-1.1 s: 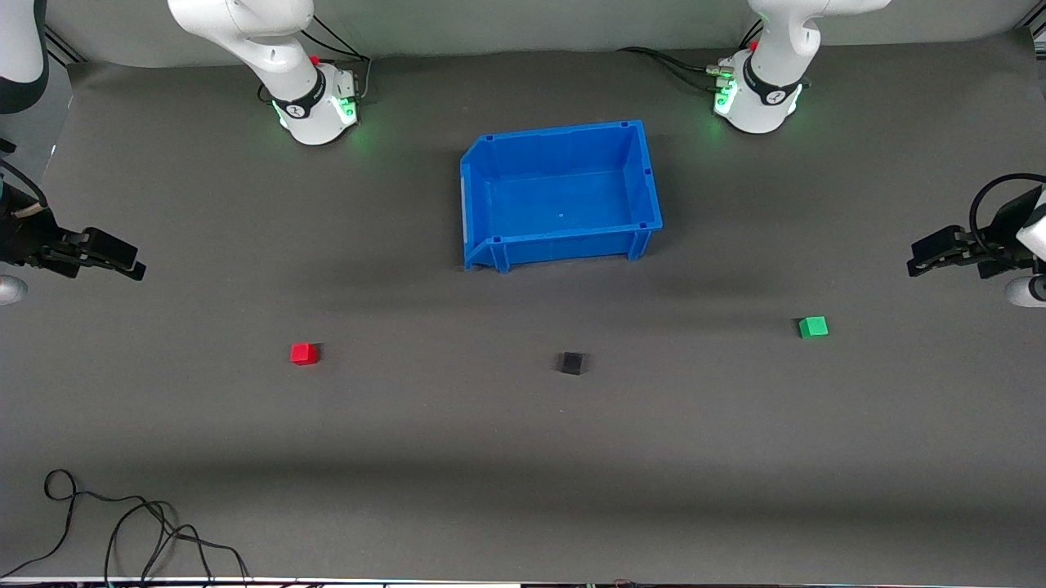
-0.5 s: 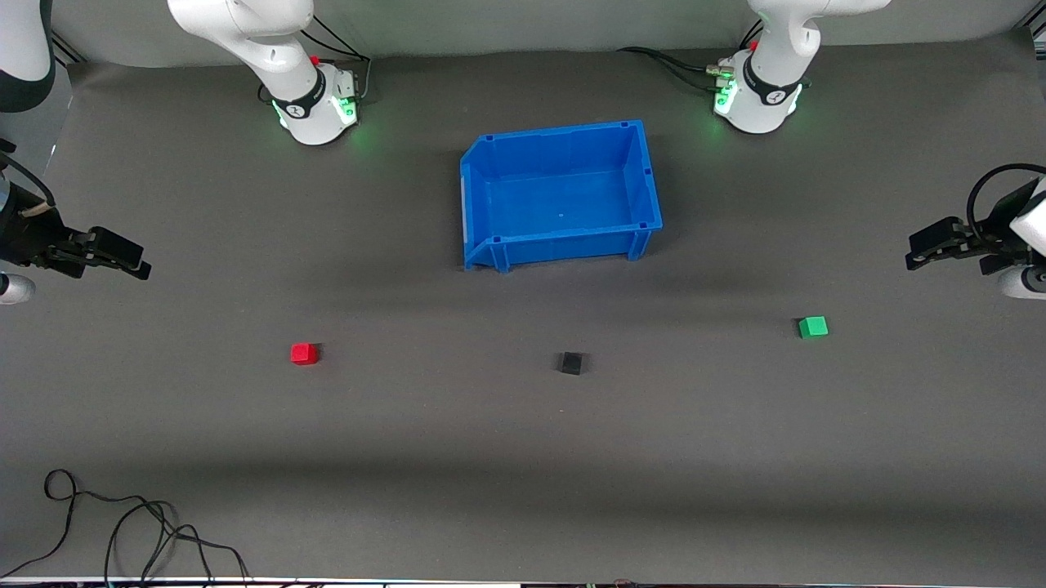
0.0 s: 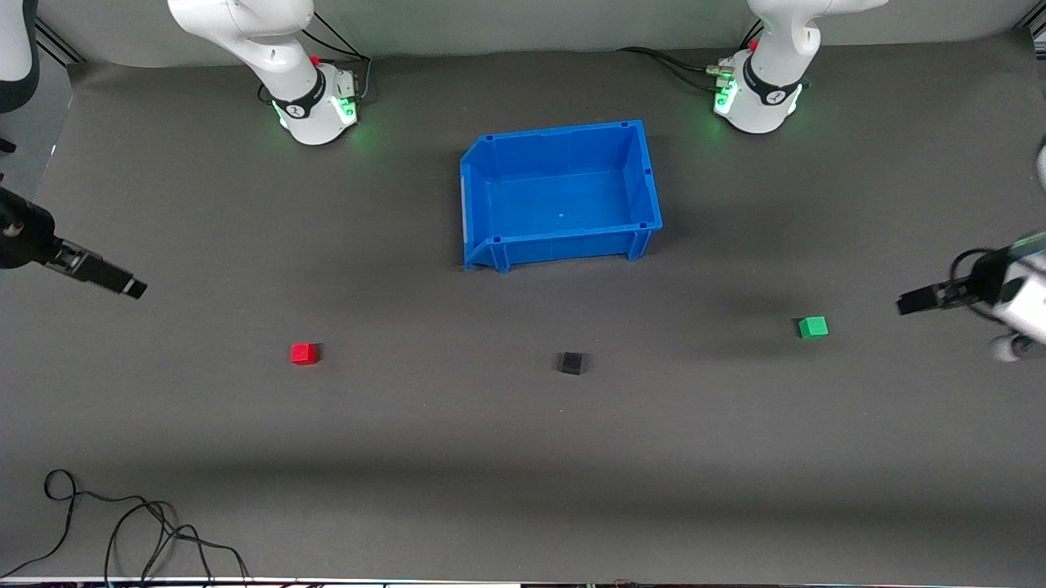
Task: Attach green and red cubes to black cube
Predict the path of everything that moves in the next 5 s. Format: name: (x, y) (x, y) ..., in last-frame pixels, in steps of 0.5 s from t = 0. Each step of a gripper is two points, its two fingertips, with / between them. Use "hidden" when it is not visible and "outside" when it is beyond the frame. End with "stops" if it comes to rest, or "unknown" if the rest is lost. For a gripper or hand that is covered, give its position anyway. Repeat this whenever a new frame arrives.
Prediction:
red cube: (304, 353) (304, 353) (304, 353) (304, 353) (304, 354) (304, 359) (320, 374) (414, 378) (506, 374) (545, 364) (554, 357)
green cube: (812, 327) (812, 327) (812, 327) (812, 327) (809, 331) (796, 349) (699, 350) (639, 361) (612, 367) (598, 364) (591, 365)
robot's left gripper: (901, 307)/(958, 297) (829, 327)/(875, 320) (808, 331)/(840, 328) (803, 333)/(829, 331) (807, 336)/(824, 334) (795, 360)/(810, 351) (700, 362)/(709, 347) (631, 371)/(633, 354) (616, 377)/(617, 361) (600, 375)/(602, 358) (595, 376)/(596, 359)
robot's right gripper: (95, 270)/(142, 291) (163, 285)/(171, 338) (226, 323)/(228, 373) (283, 342)/(284, 386) (294, 339)/(296, 381) (304, 350)/(305, 372) (323, 366)/(323, 385) (421, 373)/(420, 393) (512, 366)/(507, 385) (547, 358)/(542, 375) (557, 351)/(552, 368)

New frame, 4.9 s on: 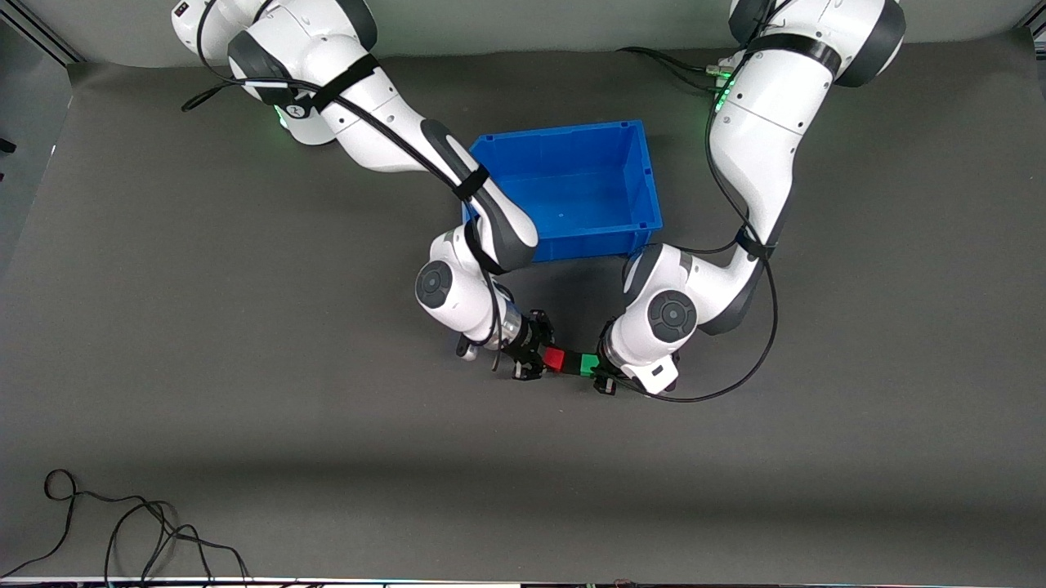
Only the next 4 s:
robot's left gripper: (593, 375)/(595, 359) (596, 377)/(598, 360) (590, 388)/(594, 354) (680, 433)/(682, 383) (768, 393)/(801, 352) (840, 339)/(891, 324) (869, 306)/(926, 301) (884, 295)/(949, 291) (886, 290)/(951, 287)
robot's right gripper: (555, 353)/(550, 370) (558, 349)/(554, 366) (555, 346)/(546, 384) (501, 323)/(503, 372) (371, 284)/(397, 332) (201, 264)/(248, 293) (96, 264)/(155, 272) (74, 264)/(135, 269) (70, 264)/(131, 267)

